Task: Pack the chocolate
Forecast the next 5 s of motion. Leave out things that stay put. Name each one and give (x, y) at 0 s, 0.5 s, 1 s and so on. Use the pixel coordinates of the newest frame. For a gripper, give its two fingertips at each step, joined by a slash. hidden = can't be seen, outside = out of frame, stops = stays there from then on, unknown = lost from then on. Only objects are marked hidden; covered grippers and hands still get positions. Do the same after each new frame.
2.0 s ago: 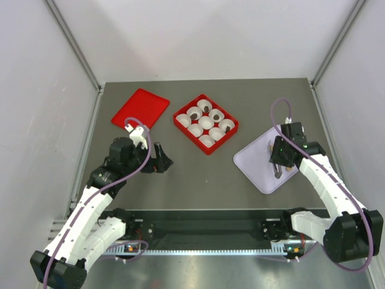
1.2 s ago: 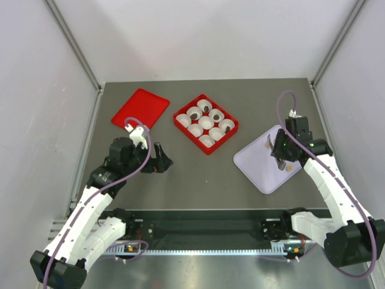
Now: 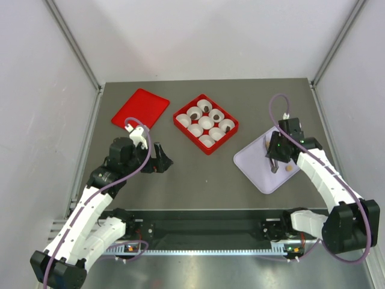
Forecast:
metal tongs: (271, 154) (271, 155) (271, 156) (271, 155) (250, 135) (220, 124) (212, 126) (229, 123) (260, 127) (291, 150) (297, 162)
caramel chocolate: (267, 145) (267, 145) (267, 145) (268, 143) (244, 123) (219, 109) hidden hidden (207, 126) stops
robot's right gripper: (267, 156)/(274, 158) (267, 156)/(273, 158) (267, 158)/(273, 159) (269, 158)/(274, 159) (257, 133)/(262, 134) (210, 131)/(215, 130) (211, 131)/(217, 130) (210, 128)/(218, 127) (286, 129)/(294, 132) (293, 160)/(301, 163) (290, 169)/(297, 172)

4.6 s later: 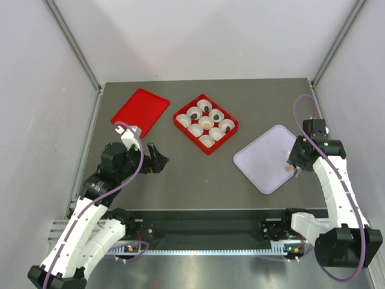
metal tongs: (299, 157) (296, 163) (294, 168) (287, 160) (251, 140) (224, 128) (221, 133) (226, 128) (260, 133) (297, 143) (299, 150)
caramel chocolate: (289, 168) (289, 168) hidden (277, 146) (245, 132) (218, 122) hidden hidden (220, 135) stops
robot's right gripper: (292, 163)/(300, 166) (289, 171)/(297, 174) (288, 174)/(295, 177) (287, 172)/(292, 175) (248, 135)/(252, 136) (224, 133)/(228, 132) (219, 140)/(225, 139) (218, 137)/(226, 135) (266, 131)/(275, 131) (294, 152)/(303, 155) (295, 156)/(304, 160)

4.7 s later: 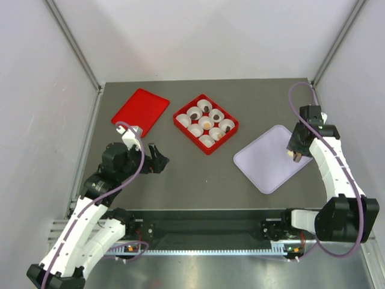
metal tongs: (300, 143) (298, 156) (295, 155) (297, 157) (294, 154) (258, 122) (204, 118) (193, 119) (192, 122) (194, 122) (217, 121)
caramel chocolate: (299, 155) hidden hidden hidden hidden (249, 105) (198, 106) (186, 109) (185, 117) (186, 122) (186, 122)
robot's left gripper: (150, 158)/(168, 159) (152, 158)/(169, 160) (152, 158)/(169, 160) (152, 159)/(169, 160) (152, 159)/(170, 160) (148, 156)/(165, 158) (141, 154)/(160, 155) stops
robot's right gripper: (294, 150)/(303, 154) (294, 160)/(303, 164) (290, 159)/(297, 162) (291, 162)/(297, 165) (294, 162)/(298, 164) (262, 124)/(267, 125) (199, 120)/(203, 119) (189, 121)/(193, 121) (189, 125)/(194, 124) (190, 126)/(195, 125) (215, 120)/(221, 119)

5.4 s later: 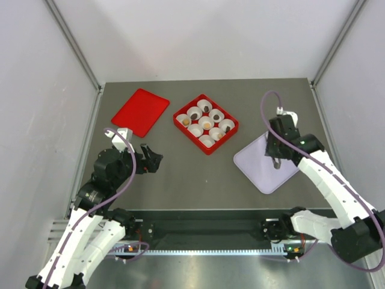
metal tongs: (274, 149) (283, 156) (283, 160) (279, 162) (279, 163) (279, 163) (279, 162) (261, 146) (228, 134) (207, 135) (206, 134)
cream oval chocolate: hidden hidden (275, 151) (276, 151) (276, 151) (276, 151) (276, 149) (255, 132) (218, 119) (197, 123) (196, 125)
robot's right gripper: (270, 151)/(278, 152) (284, 158)/(294, 161) (278, 162)/(286, 166) (275, 164)/(283, 166) (275, 164)/(282, 166) (275, 164)/(280, 166) (275, 163)/(281, 165) (271, 153)/(276, 154) (222, 134)/(227, 134) (205, 137)/(210, 136) (204, 138)/(210, 137)

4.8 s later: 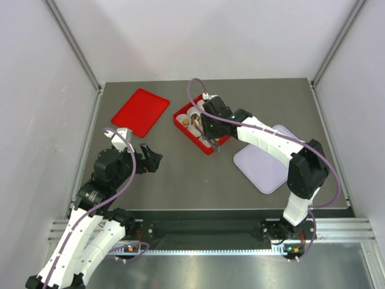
metal tongs: (206, 135) (207, 133) (225, 115) (245, 98) (249, 101) (249, 106) (249, 111) stops
cream oval chocolate: (196, 123) (197, 129) stops
red box lid: (140, 113) (140, 113) (140, 113) (140, 113) (140, 113) (140, 113) (140, 113) (140, 113) (140, 113) (140, 113) (134, 117)
robot's left gripper: (142, 155)/(161, 155) (142, 155)/(161, 155) (142, 155)/(161, 155) (142, 155)/(161, 155) (142, 155)/(161, 154) (142, 155)/(161, 154) (141, 155)/(160, 154) (143, 149)/(163, 147) (148, 126)/(164, 126) (145, 124)/(156, 125) (149, 126)/(151, 126)
robot's right gripper: (204, 137)/(210, 136) (204, 138)/(211, 137) (209, 123)/(216, 122) (247, 92)/(255, 92) (243, 105)/(251, 104) (244, 111)/(255, 110) (243, 112)/(261, 111) (252, 100)/(274, 102) (254, 137)/(273, 136) (255, 141)/(274, 139) (255, 141)/(274, 139)

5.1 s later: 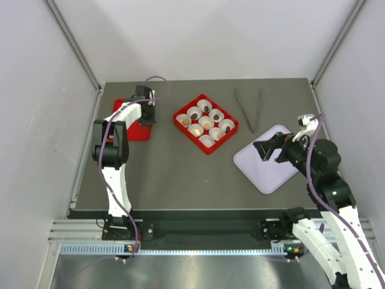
red box lid: (131, 120) (129, 125) (151, 100) (174, 75) (194, 58) (200, 53) (193, 66) (185, 71) (186, 77) (187, 82) (189, 88)
robot's left gripper: (150, 126)/(150, 126) (147, 125)/(147, 125) (150, 95)/(150, 95) (179, 75)/(179, 75) (202, 68)/(202, 68) (207, 67)/(207, 67) (200, 83)/(200, 83) (192, 93)/(192, 93) (186, 108)/(187, 107) (178, 116)/(182, 114) (172, 116)/(175, 107)
robot's right gripper: (254, 142)/(273, 139) (251, 144)/(268, 142) (238, 132)/(248, 133) (215, 112)/(214, 120) (218, 93)/(205, 105) (219, 84)/(203, 97) (213, 88)/(205, 95) (210, 91)/(208, 93) (211, 91)/(210, 92) stops

